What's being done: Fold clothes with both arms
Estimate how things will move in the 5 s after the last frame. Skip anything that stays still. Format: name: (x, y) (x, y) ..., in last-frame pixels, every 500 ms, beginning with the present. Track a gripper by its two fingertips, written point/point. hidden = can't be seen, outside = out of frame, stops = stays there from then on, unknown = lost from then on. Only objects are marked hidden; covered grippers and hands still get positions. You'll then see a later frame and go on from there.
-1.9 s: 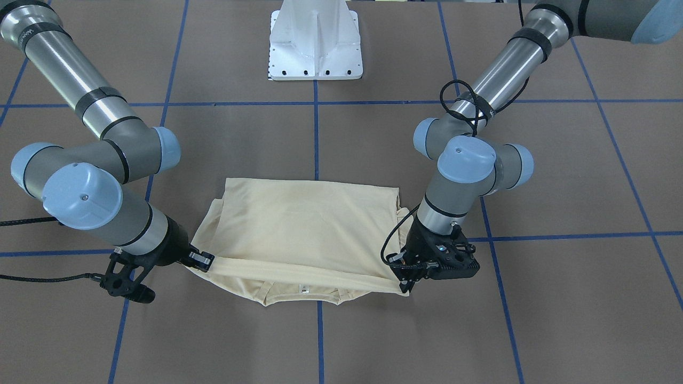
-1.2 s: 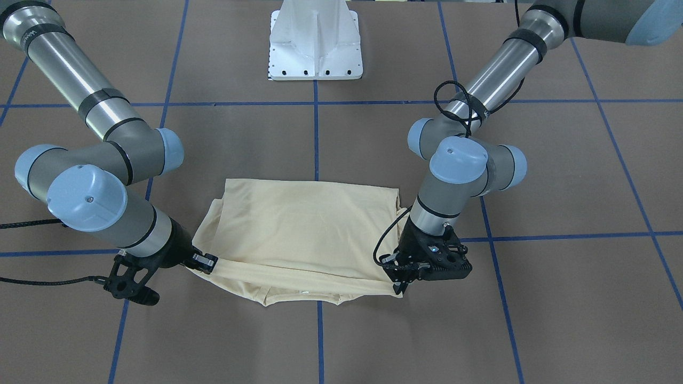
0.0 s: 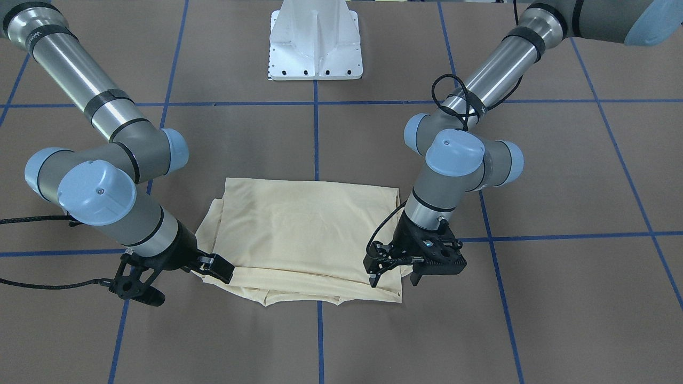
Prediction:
cream T-shirt: (305, 240) (305, 240) (305, 240) (305, 240) (305, 240) (305, 240) (305, 240) (305, 238) (305, 236) (305, 225) (305, 210)
robot's left gripper: (411, 283)/(373, 284) (412, 268)/(374, 268) (413, 252)/(373, 251) (416, 250)/(376, 249) (418, 249)/(379, 248) stops
robot's right gripper: (228, 279)/(194, 269) (237, 247)/(202, 240) (253, 204)/(221, 197) (256, 195)/(226, 189) (252, 194)/(222, 187) (253, 193)/(224, 186) (248, 190)/(238, 188) (245, 182)/(245, 181) (246, 173)/(246, 173) (248, 162)/(248, 162) (263, 129)/(263, 129)

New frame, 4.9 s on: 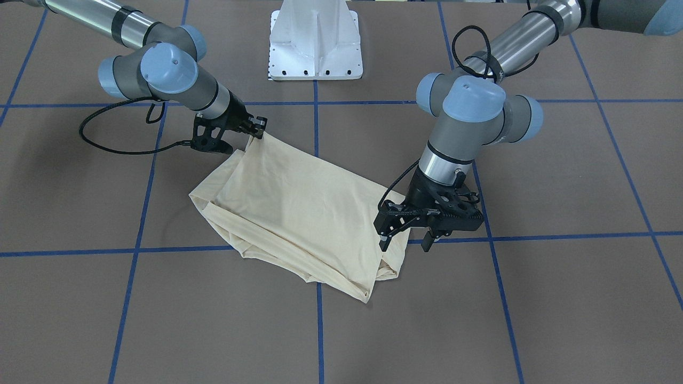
cream T-shirt: (305, 214) (304, 191) (306, 179) (308, 168) stops
robot's left gripper: (422, 249)/(384, 249) (423, 250)/(385, 249) (426, 248)/(386, 247) (430, 245)/(391, 244) (431, 236)/(393, 234) (417, 198)/(382, 193) (404, 187)/(372, 184) (404, 189)/(374, 187) (404, 190)/(376, 188) (401, 191)/(378, 190) (397, 191)/(381, 190)
robot's right gripper: (260, 136)/(260, 136) (282, 101)/(281, 101) (301, 79)/(300, 79) (308, 79)/(295, 77) (300, 114)/(270, 107) (262, 157)/(230, 152) (244, 172)/(212, 167) stops

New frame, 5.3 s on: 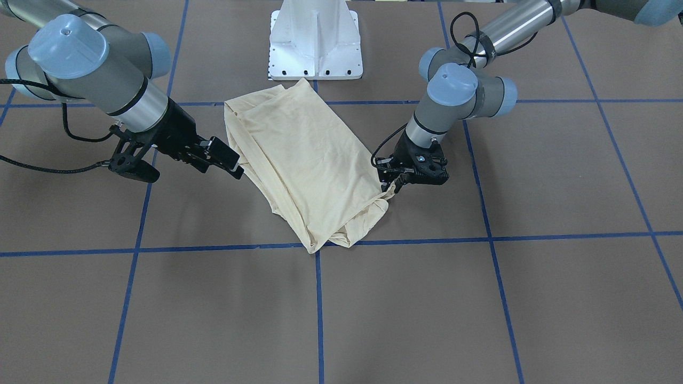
cream T-shirt: (308, 165) (308, 165) (310, 172) (313, 181) (317, 189) (323, 199) (329, 208) stops
robot's left gripper: (395, 191)/(382, 190) (388, 190)/(387, 190) (385, 192)/(385, 192) (385, 216)/(384, 216) (393, 246)/(392, 246) (391, 272)/(390, 272) (390, 282)/(389, 282) (416, 283)/(388, 284) (458, 263)/(419, 259) (483, 243)/(444, 235) (489, 241)/(450, 232)
robot's right gripper: (241, 175)/(209, 170) (240, 175)/(208, 170) (238, 175)/(206, 169) (236, 174)/(204, 169) (234, 174)/(202, 168) (232, 174)/(201, 169) (232, 174)/(201, 169) (233, 174)/(200, 171) (256, 164)/(220, 169) (285, 155)/(248, 160) (307, 150)/(271, 155)

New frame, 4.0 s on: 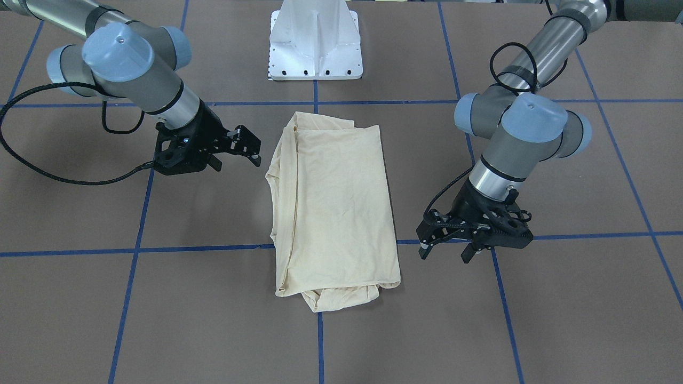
robot's left gripper: (461, 261)/(422, 256) (484, 242)/(445, 234) stops
robot's right gripper: (258, 164)/(222, 168) (288, 154)/(250, 159) (309, 150)/(273, 155) (306, 149)/(272, 152) (296, 148)/(261, 149) (291, 148)/(257, 149) (273, 142)/(239, 145) (269, 143)/(234, 146) (280, 152)/(245, 157) (286, 165)/(251, 171) (290, 179)/(255, 186)

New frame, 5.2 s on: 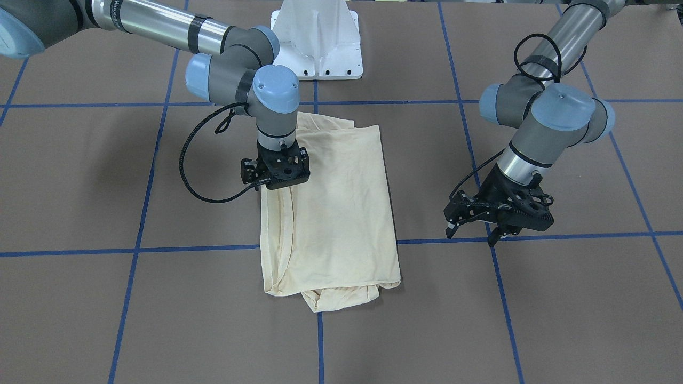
robot's right gripper: (292, 180)/(258, 188) (289, 183)/(254, 190) (283, 187)/(247, 194) (273, 193)/(236, 199) (260, 199)/(222, 204) (264, 205)/(225, 212) (287, 220)/(248, 229) (286, 229)/(247, 238) (278, 233)/(240, 240) (257, 242)/(217, 249) (258, 240)/(217, 248)

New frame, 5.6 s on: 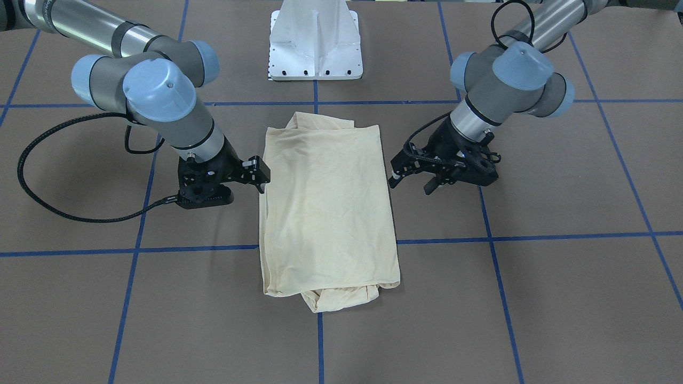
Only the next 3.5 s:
robot's left gripper: (425, 193)/(392, 187) (391, 148)/(363, 146) (383, 132)/(356, 135) (380, 129)/(354, 132) (381, 129)/(356, 132) (380, 129)/(354, 133) stops
robot's right gripper: (261, 191)/(221, 196) (277, 157)/(239, 158) (281, 151)/(244, 150) stops

